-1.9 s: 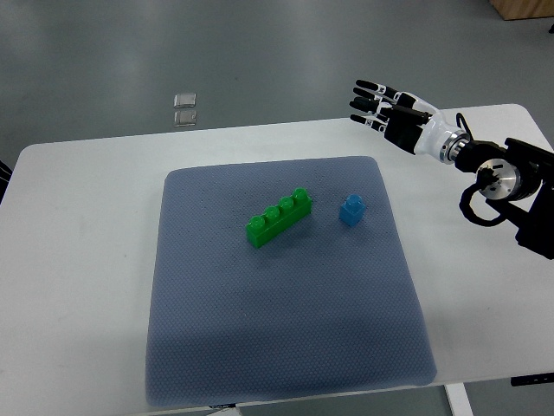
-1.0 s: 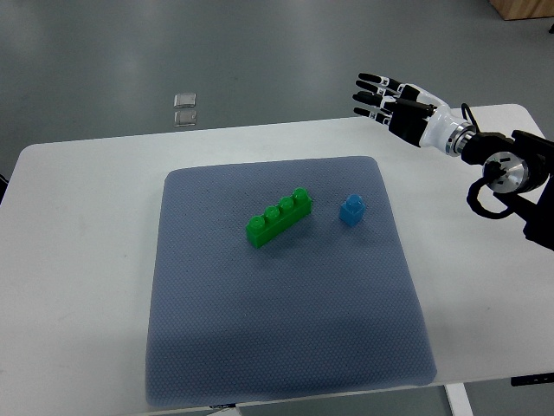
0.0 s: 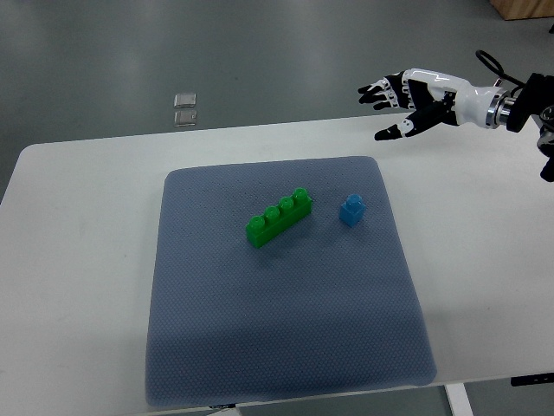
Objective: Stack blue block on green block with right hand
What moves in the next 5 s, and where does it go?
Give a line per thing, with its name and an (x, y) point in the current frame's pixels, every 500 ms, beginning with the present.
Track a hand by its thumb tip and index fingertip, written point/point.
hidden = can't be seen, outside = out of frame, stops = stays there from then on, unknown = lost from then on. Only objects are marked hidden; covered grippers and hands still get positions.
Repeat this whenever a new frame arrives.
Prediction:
blue block: (351, 211) (351, 211) (351, 211) (351, 211) (351, 211) (351, 210) (351, 210) (351, 210) (353, 210) (350, 202) (325, 180)
white and black robot hand: (376, 137)/(359, 101) (375, 184)/(347, 154) (369, 211)/(340, 185) (364, 216)/(336, 193) (364, 220)/(337, 201) (361, 219)/(336, 203) (358, 217)/(336, 205) (355, 216)/(336, 207) (356, 216)/(338, 207) (352, 209)/(336, 201) (329, 187)/(312, 180)

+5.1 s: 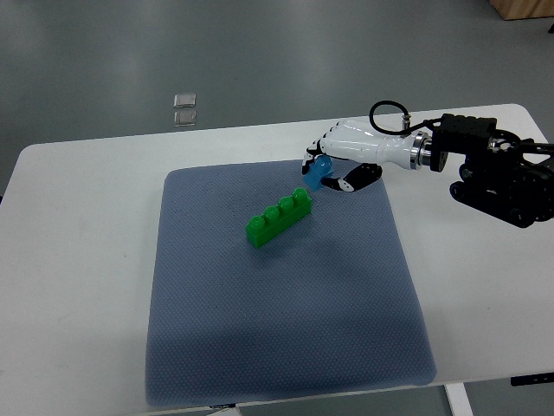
blue block: (318, 173) (293, 190) (291, 190) (294, 193) (294, 198) stops
white and black robot hand: (322, 181)/(304, 173) (297, 196)/(278, 191) (295, 195)/(276, 191) (298, 199)/(279, 195) (297, 204)/(278, 200) (295, 205)/(277, 201) (297, 209)/(279, 205) (297, 211)/(278, 206) (302, 215)/(277, 206) (302, 215)/(275, 205) (296, 216)/(265, 201)

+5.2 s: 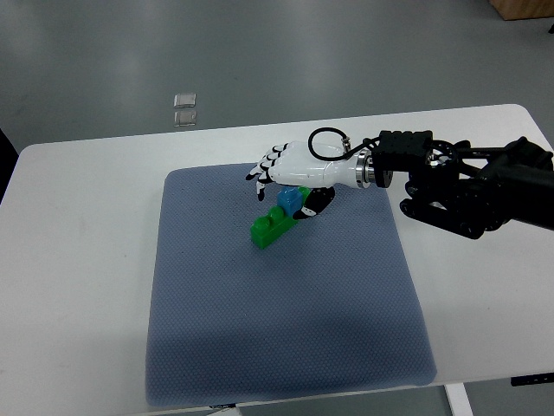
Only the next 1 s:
white and black robot hand: (293, 217)/(261, 199) (296, 170)/(272, 142) (327, 135)/(324, 102)

